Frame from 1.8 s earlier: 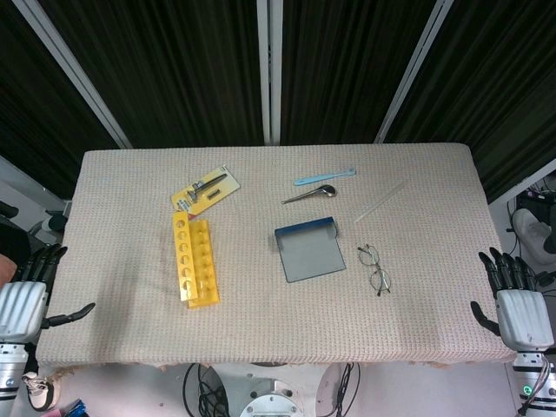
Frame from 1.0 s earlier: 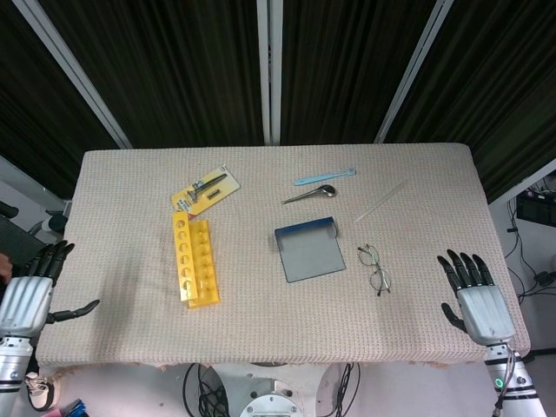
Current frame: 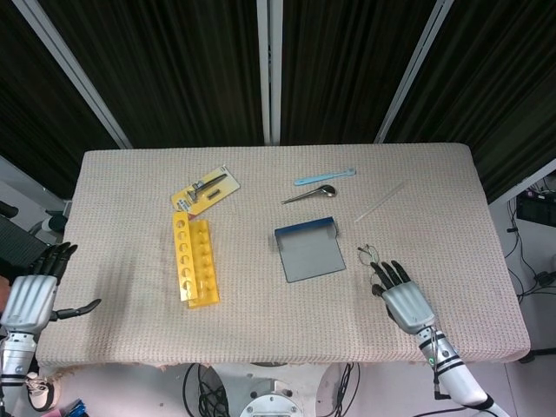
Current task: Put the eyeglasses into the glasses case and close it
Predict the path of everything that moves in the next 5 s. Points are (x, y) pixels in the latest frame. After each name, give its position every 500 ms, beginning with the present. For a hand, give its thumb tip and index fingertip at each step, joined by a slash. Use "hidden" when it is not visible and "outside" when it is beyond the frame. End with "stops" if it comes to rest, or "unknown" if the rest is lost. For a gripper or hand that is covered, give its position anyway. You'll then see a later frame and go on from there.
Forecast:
wire-frame eyeglasses: (374, 269) (372, 268) (370, 264) (368, 267) (367, 268) (367, 268) (367, 268) (367, 268) (366, 268) (364, 264) (335, 256)
left robot hand: (101, 300)/(77, 246) (96, 301)/(71, 248) (96, 300)/(71, 247) (93, 299)/(68, 246) (94, 300)/(70, 245) (92, 302)/(70, 247) (90, 304)/(68, 249) (86, 303)/(63, 248) (85, 302)/(63, 248) (85, 302)/(63, 248) (83, 301)/(58, 246)
right robot hand: (386, 300)/(374, 293) (387, 293)/(381, 290) (395, 280)/(390, 279) (401, 270)/(391, 262) (391, 267)/(379, 251) (378, 265)/(367, 249) (372, 265)/(364, 253) (367, 268)/(361, 258) (364, 265)/(360, 257) (361, 261)/(358, 254) (335, 254)/(332, 248)
human hand: (2, 308)/(10, 294) (4, 294)/(16, 280) (16, 278)/(34, 262) (8, 284)/(24, 268) (6, 286)/(21, 271) (16, 268)/(29, 257) (14, 273)/(28, 260) outside (9, 277)/(26, 263) (18, 267)/(35, 254) outside

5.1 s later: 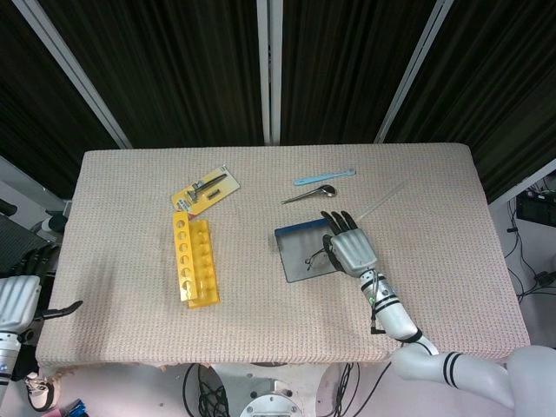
wire-frame eyeglasses: (328, 255) (312, 251) (303, 247) (305, 244) (303, 243) (303, 242) (303, 242) (302, 241) (299, 235) (300, 240) (330, 264)
blue folding glasses case: (309, 249) (309, 249) (309, 249) (309, 249) (309, 248) (308, 247) (308, 247) (308, 245) (302, 234) (301, 238) (328, 261)
left robot hand: (83, 301)/(57, 246) (75, 303)/(54, 247) (72, 304)/(51, 248) (72, 304)/(49, 249) (72, 305)/(47, 251) (72, 307)/(47, 253) (72, 308)/(48, 254) (71, 307)/(46, 254) (69, 307)/(42, 255) stops
right robot hand: (328, 252)/(326, 247) (312, 249)/(309, 244) (304, 246)/(302, 240) (306, 242)/(304, 237) (305, 243)/(302, 234) (311, 256)/(303, 233) (321, 273)/(305, 237) (319, 273)/(303, 238) (306, 257)/(292, 233) (306, 253)/(298, 238) (341, 265)/(336, 254)
human hand: outside outside (10, 262)/(28, 251) (17, 255)/(37, 246) outside outside (13, 264)/(29, 255) outside outside (7, 265)/(33, 252) (3, 271)/(16, 262)

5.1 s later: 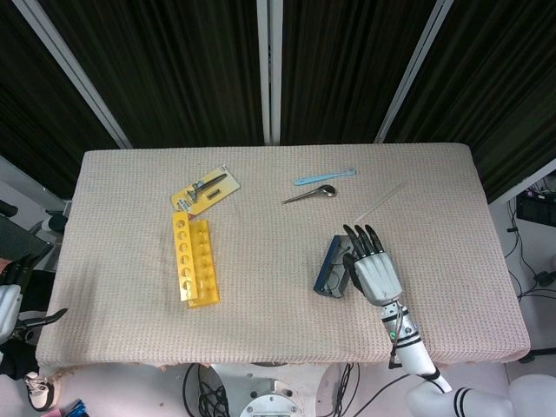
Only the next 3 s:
right robot hand: (349, 268)/(345, 258) (334, 275)/(328, 260) (331, 275)/(326, 261) (328, 275)/(322, 263) (326, 269)/(308, 227) (342, 264)/(328, 222) (390, 263)/(387, 218)
human hand: (2, 273)/(12, 264) outside (5, 266)/(29, 252) outside outside (3, 269)/(19, 257) outside

